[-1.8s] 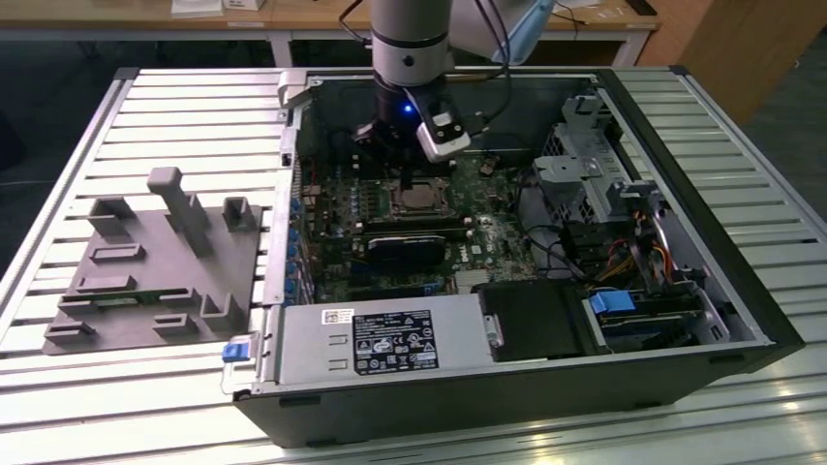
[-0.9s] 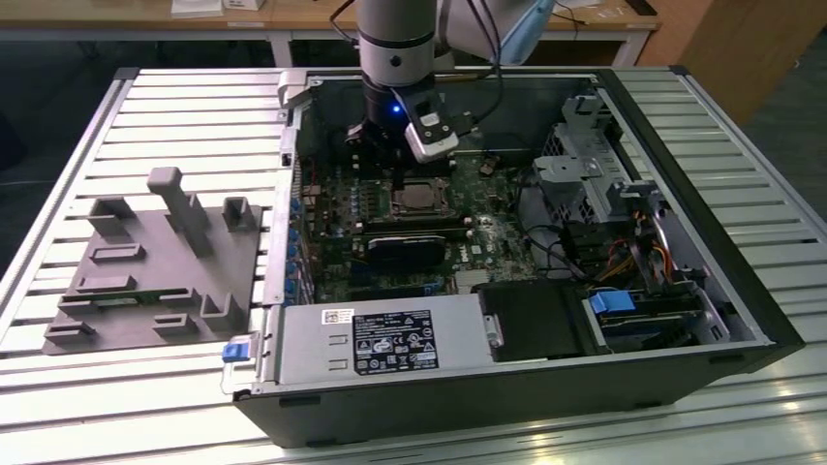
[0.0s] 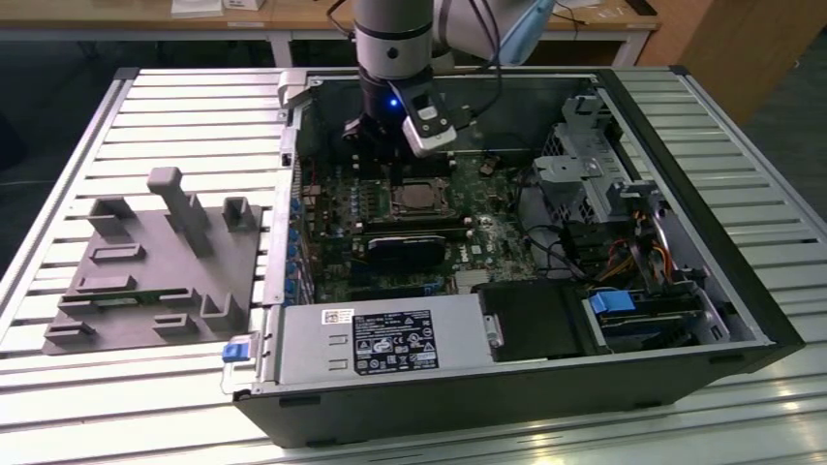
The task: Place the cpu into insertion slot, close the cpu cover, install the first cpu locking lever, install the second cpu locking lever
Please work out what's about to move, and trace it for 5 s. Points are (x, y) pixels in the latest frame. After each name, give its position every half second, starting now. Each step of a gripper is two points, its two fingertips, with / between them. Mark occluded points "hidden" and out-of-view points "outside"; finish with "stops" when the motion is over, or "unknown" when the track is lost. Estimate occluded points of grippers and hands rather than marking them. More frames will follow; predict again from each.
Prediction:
gripper: (399, 188)/(399, 188) (399, 183)/(399, 183) (399, 178)/(399, 178) (399, 175)/(399, 175) (396, 175)/(396, 175) (387, 175)/(387, 175) (380, 175)/(380, 175) (377, 170)/(377, 170) (375, 166)/(374, 166) (373, 164)/(373, 164) (370, 159)/(370, 159)

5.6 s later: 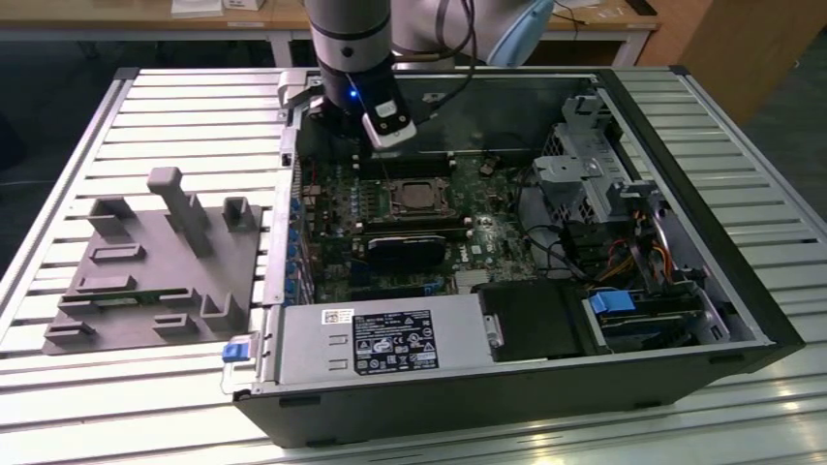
metal CPU locking lever: (385, 169) (387, 168) (392, 168) (404, 169) (411, 169) stops
gripper: (369, 158)/(369, 158) (373, 158)/(373, 158) (382, 158)/(382, 158) (394, 158)/(394, 158) (407, 157)/(407, 157) (415, 157)/(415, 157) (415, 157)/(415, 157) (417, 158)/(417, 158) (419, 161)/(419, 161) stops

